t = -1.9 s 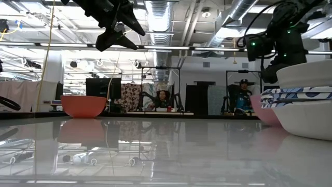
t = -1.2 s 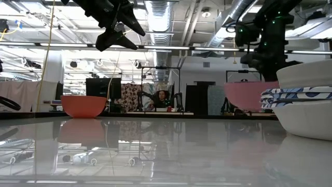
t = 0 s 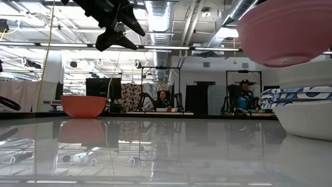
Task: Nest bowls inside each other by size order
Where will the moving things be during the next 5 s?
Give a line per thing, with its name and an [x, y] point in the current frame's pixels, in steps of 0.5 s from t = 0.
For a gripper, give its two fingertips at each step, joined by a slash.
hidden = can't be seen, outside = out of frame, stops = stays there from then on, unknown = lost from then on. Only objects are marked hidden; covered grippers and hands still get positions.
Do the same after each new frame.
pink bowl: [287, 31] [311, 36] [316, 36] [320, 35] [321, 35] [324, 38] [327, 54] [328, 65] [327, 67] [325, 68] [325, 71]
robot's right gripper: [299, 48]/[299, 49] outside outside outside outside outside outside outside outside outside outside

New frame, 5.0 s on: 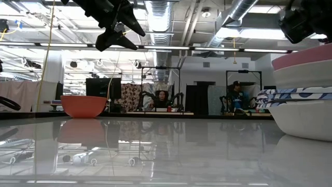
robot's left gripper: [138, 47]/[144, 35] [138, 47]/[144, 35] [138, 47]/[144, 35] [137, 48]/[144, 36] [137, 48]/[144, 36] [137, 48]/[144, 36] [128, 58]/[135, 51] [110, 71]/[119, 68] [101, 77]/[108, 77] [96, 91]/[101, 93] [97, 92]/[100, 94]
robot's right gripper: outside outside [325, 43]/outside outside outside outside [329, 35]/[330, 36] [314, 35]/[315, 36] [309, 36]/[310, 38] stops

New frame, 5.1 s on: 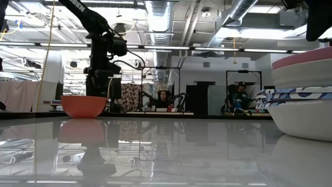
red-orange bowl: [84, 106] [84, 106] [83, 105] [82, 103] [83, 106] [88, 106] [88, 106] [88, 106] [95, 106] [114, 98] [132, 82]
robot's left gripper: [95, 93]/[99, 95] [97, 93]/[99, 95] [96, 99]/[98, 101] [90, 106]/[91, 107] [102, 103]/[102, 103] [118, 75]/[118, 75] [104, 85]/[104, 85] [98, 98]/[97, 98] [96, 105]/[96, 105] [102, 100]/[102, 100] [119, 79]/[119, 79]
robot's right gripper: [310, 38]/[311, 39] [308, 38]/[309, 39] [307, 38]/[308, 39] [307, 38]/[308, 39] [301, 38]/[303, 40] [298, 39]/[299, 40] [299, 50]/[300, 52] [301, 51]/[302, 52] [304, 51]/[305, 52] [281, 47]/[283, 49] [219, 30]/[221, 32]

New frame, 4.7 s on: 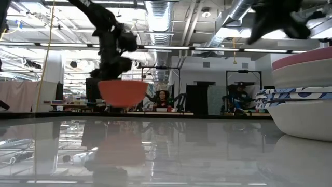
red-orange bowl: [123, 93] [139, 74] [152, 53] [158, 38] [153, 45] [145, 50] [142, 48] [142, 47] [151, 44] [175, 38] [198, 32]
robot's left gripper: [112, 93]/[112, 93] [126, 75]/[126, 75] [143, 53]/[143, 53] [146, 46]/[146, 46] [143, 54]/[143, 54] [139, 58]/[139, 58] [138, 58]/[138, 58] [134, 59]/[134, 59] [144, 54]/[144, 54] [136, 45]/[130, 36] [143, 15]/[136, 5]
robot's right gripper: [251, 42]/[252, 44] [214, 32]/[216, 34] [230, 20]/[231, 23] outside [200, 4]/[200, 12] [183, 7]/[175, 12] [179, 30]/[169, 31] [173, 43]/[165, 41] [179, 46]/[178, 46] [181, 45]/[181, 45] [208, 27]/[207, 27]

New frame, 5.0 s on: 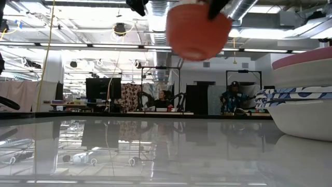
red-orange bowl: [198, 32] [260, 16] [309, 8] [324, 10] [324, 13] [327, 26] [325, 42] [324, 54] stops
robot's left gripper: [143, 15]/[136, 5] [145, 14]/[140, 2] [146, 13]/outside [148, 9]/outside [150, 9]/outside [151, 12]/outside [150, 13]/[147, 1] [150, 14]/[147, 2] [150, 14]/[147, 2] outside [176, 2]/outside
robot's right gripper: [208, 27]/[207, 27] outside outside outside outside outside outside outside outside outside outside

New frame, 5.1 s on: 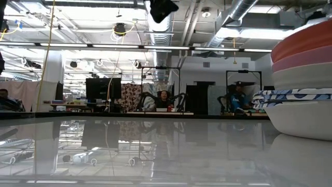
robot's left gripper: [177, 7]/outside [175, 17]/outside [175, 17]/outside outside outside outside outside outside outside [89, 2]/outside [77, 18]/outside
robot's right gripper: outside [318, 2]/[318, 10] [327, 25]/[327, 32] outside outside outside outside outside outside outside outside

